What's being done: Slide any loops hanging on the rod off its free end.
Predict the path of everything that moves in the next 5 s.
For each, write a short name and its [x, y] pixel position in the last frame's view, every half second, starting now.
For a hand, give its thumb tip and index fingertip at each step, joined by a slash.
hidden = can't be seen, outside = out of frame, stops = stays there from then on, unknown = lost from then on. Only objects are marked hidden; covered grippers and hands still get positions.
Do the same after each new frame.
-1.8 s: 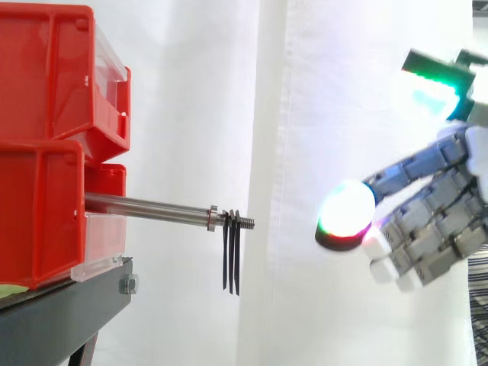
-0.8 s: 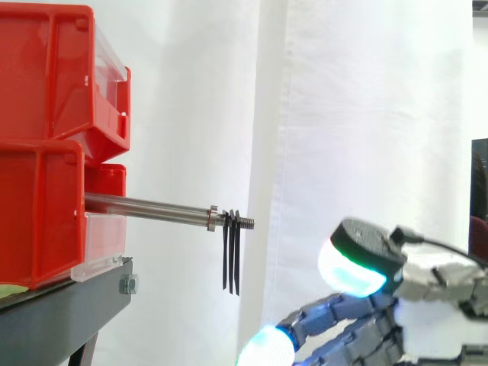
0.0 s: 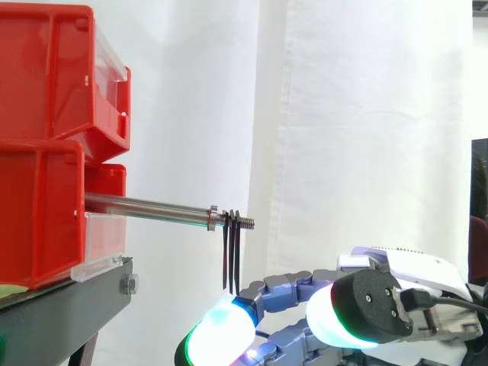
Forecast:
five-fingered robot hand: [321, 324]/[212, 345] [288, 310]/[183, 347] [283, 314]/[184, 350] [264, 263]/[174, 307] [255, 255]/[178, 295] [249, 257]/[184, 290] [246, 250]/[183, 278] [240, 266]/[207, 283] [248, 263]/[206, 282] [249, 264]/[210, 282] [247, 266]/[216, 282]

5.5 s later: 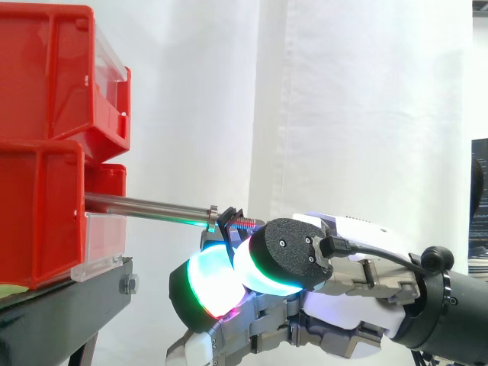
black rectangular rubber loop: [236, 246] [237, 246] [240, 239] [252, 238] [271, 226] [290, 208] [302, 197] [309, 186] [316, 175] [320, 171] [322, 170]
black rectangular rubber loop: [240, 247] [241, 247] [244, 239] [256, 239] [275, 228] [294, 211] [306, 199] [313, 186] [320, 174] [324, 168] [326, 167]
black rectangular rubber loop: [246, 248] [247, 247] [250, 241] [262, 239] [282, 228] [301, 209] [310, 194] [313, 178] [315, 162] stops
five-fingered robot hand: [245, 268]/[221, 283] [245, 269]/[222, 283] [251, 258]/[227, 273] [267, 255]/[243, 271] [287, 244]/[264, 259] [306, 223]/[284, 238] [317, 206]/[296, 221] [324, 189]/[302, 203] [332, 173]/[308, 185] [334, 163]/[311, 178] [331, 158]/[313, 178]

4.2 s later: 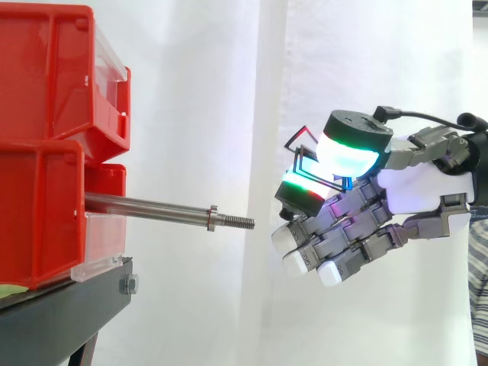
black rectangular rubber loop: [319, 171] [321, 170] [323, 170] [316, 169] [316, 168] [313, 155] [314, 157] [314, 159] [314, 162] [314, 171] [312, 173]
black rectangular rubber loop: [323, 169] [324, 167] [326, 166] [329, 167] [327, 163] [324, 152] [325, 154] [326, 157] [327, 159] [330, 171] [328, 175]
black rectangular rubber loop: [316, 156] [316, 159] [316, 162] [326, 165] [327, 162] [324, 150] [325, 153] [326, 155] [327, 158] [331, 169] [329, 174]
five-fingered robot hand: [335, 166]/[310, 178] [333, 161]/[312, 178] [330, 156]/[313, 178] [332, 156]/[314, 175] [329, 155]/[315, 175] [326, 143]/[313, 165] [326, 145]/[313, 167] [327, 148]/[314, 169] [327, 151]/[314, 172] [334, 169]/[312, 176] [334, 177]/[308, 174]

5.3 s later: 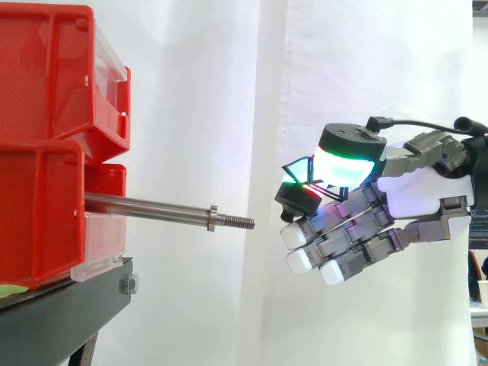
black rectangular rubber loop: [328, 178] [329, 169] [325, 168] [324, 168] [322, 163] [322, 164] [322, 165] [321, 163] [325, 166] [330, 174] [331, 185]
black rectangular rubber loop: [329, 177] [330, 168] [326, 166] [325, 167] [322, 161] [322, 163] [323, 164] [322, 162] [326, 165] [331, 173] [332, 183]
five-fingered robot hand: [334, 177]/[307, 174] [331, 162]/[307, 175] [325, 157]/[306, 175] [326, 157]/[306, 175] [318, 151]/[307, 172] [319, 154]/[306, 173] [321, 155]/[305, 174] [318, 151]/[306, 172] [324, 157]/[307, 172] [332, 167]/[307, 173] [334, 171]/[306, 174]

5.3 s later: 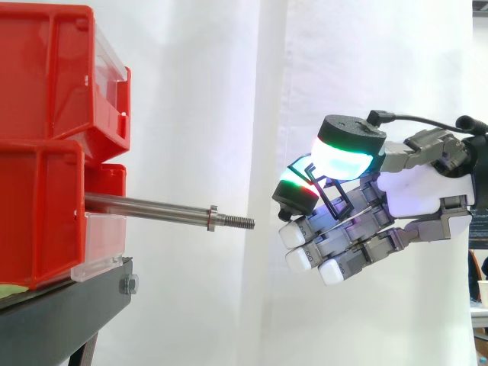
black rectangular rubber loop: [311, 170] [311, 170] [310, 171] [311, 170] [312, 169] [313, 168] [324, 189] [334, 209] [345, 233] [354, 255] [354, 255]
black rectangular rubber loop: [330, 191] [326, 186] [322, 181] hidden hidden hidden hidden hidden hidden hidden hidden
black rectangular rubber loop: [332, 190] [328, 185] [325, 180] hidden hidden hidden hidden hidden hidden hidden hidden
five-fingered robot hand: [335, 169]/[306, 173] [332, 163]/[306, 173] [328, 157]/[306, 173] [325, 153]/[306, 173] [322, 150]/[307, 172] [319, 148]/[307, 171] [329, 170]/[316, 192] [339, 192]/[325, 212] [349, 215]/[335, 235] [355, 235]/[342, 255] [356, 236]/[343, 255]

